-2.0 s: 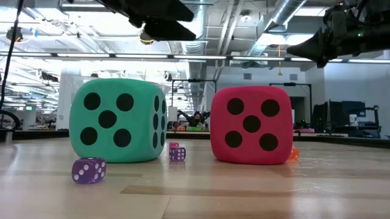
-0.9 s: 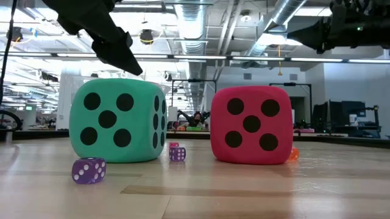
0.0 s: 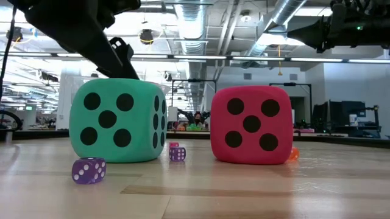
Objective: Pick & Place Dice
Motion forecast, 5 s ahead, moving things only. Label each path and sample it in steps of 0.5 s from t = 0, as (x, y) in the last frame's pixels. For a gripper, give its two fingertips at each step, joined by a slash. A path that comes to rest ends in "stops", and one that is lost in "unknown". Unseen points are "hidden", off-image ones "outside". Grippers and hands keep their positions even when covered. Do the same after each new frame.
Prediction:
large green foam die: (118, 120) (118, 120) (117, 120) (118, 120) (122, 110) (131, 84) (138, 60) (138, 40) (138, 19) (131, 39) (119, 58)
robot's left gripper: (143, 89)/(122, 71) (140, 101)/(117, 89) (135, 118)/(109, 109) (136, 116)/(113, 105) (137, 116)/(113, 105) (136, 115)/(115, 106) (151, 58)/(142, 24) (148, 23)/outside (129, 18)/(145, 9) (121, 35)/(141, 35) (110, 52)/(131, 55)

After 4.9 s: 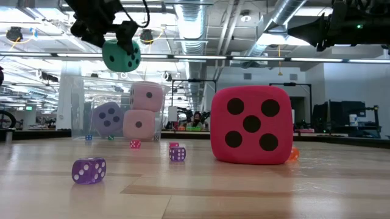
large green foam die: (121, 56) (110, 68) (107, 76) (106, 81) (106, 82) (106, 82) (106, 83) (107, 83) (106, 83) (103, 86) (99, 90)
robot's left gripper: (112, 50)/(132, 52) (101, 62)/(123, 66) (98, 72)/(120, 77) (97, 73)/(119, 78) (100, 72)/(121, 77) (100, 72)/(122, 77) (102, 72)/(123, 76) (102, 72)/(123, 76) (103, 71)/(123, 77) (103, 57)/(124, 63) (108, 49)/(127, 51)

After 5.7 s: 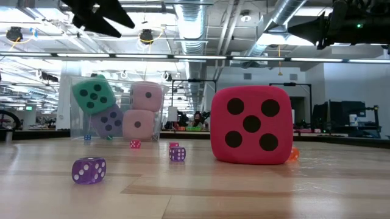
robot's left gripper: (122, 35)/(134, 26) (153, 37)/(153, 24) (157, 53)/(159, 44) (160, 49)/(162, 39) (163, 45)/(168, 30) (143, 76)/(146, 66) (132, 96)/(131, 90) (134, 126)/(134, 132) (134, 138)/(137, 148) (136, 148)/(139, 152) (135, 148)/(138, 153)

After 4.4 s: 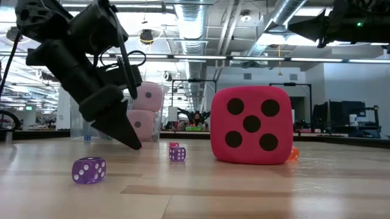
small pink die: hidden hidden (135, 144) (135, 144) (135, 144) (135, 144) (135, 144) (135, 144) (135, 144) (135, 144) (136, 132)
robot's left gripper: (136, 147)/(140, 151) (135, 148)/(138, 153) (137, 148)/(139, 151) (137, 149)/(139, 151) (136, 150)/(138, 151) (136, 151)/(137, 151) (136, 151)/(137, 151) (136, 151)/(137, 151) (136, 151)/(137, 151) (136, 151)/(137, 151) (137, 141)/(137, 141)

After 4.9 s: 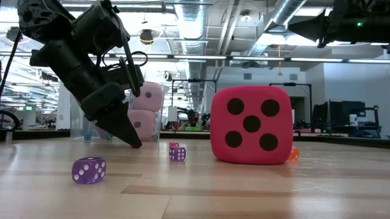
small pink die: (135, 144) (140, 83) hidden hidden hidden hidden hidden hidden hidden hidden hidden
robot's left gripper: (137, 147)/(138, 148) (149, 80)/(150, 79) (133, 61)/(136, 61) (121, 66)/(125, 66) (121, 70)/(130, 70) (142, 65)/(148, 60) (164, 62)/(166, 56) (165, 65)/(168, 59) (167, 66)/(170, 60) (168, 62)/(171, 56) (175, 16)/(175, 4)
robot's right gripper: (288, 29)/(288, 29) (288, 29)/(288, 29) (288, 29)/(288, 29) (288, 29)/(288, 29) (288, 29)/(288, 29) (288, 28)/(288, 28) (288, 27)/(288, 27) (288, 27)/(288, 27) (288, 28)/(288, 28) (288, 28)/(288, 28) (297, 2)/(297, 2)

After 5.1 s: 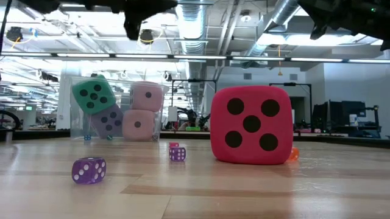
robot's left gripper: (177, 1)/outside (195, 40)/(198, 34) (182, 87)/(183, 84) (174, 133)/(174, 134) (180, 130)/(180, 131) (181, 129)/(182, 130) (175, 135)/(178, 137) (174, 140)/(177, 141) (177, 151)/(181, 153) (175, 149)/(177, 151) (175, 150)/(177, 151)

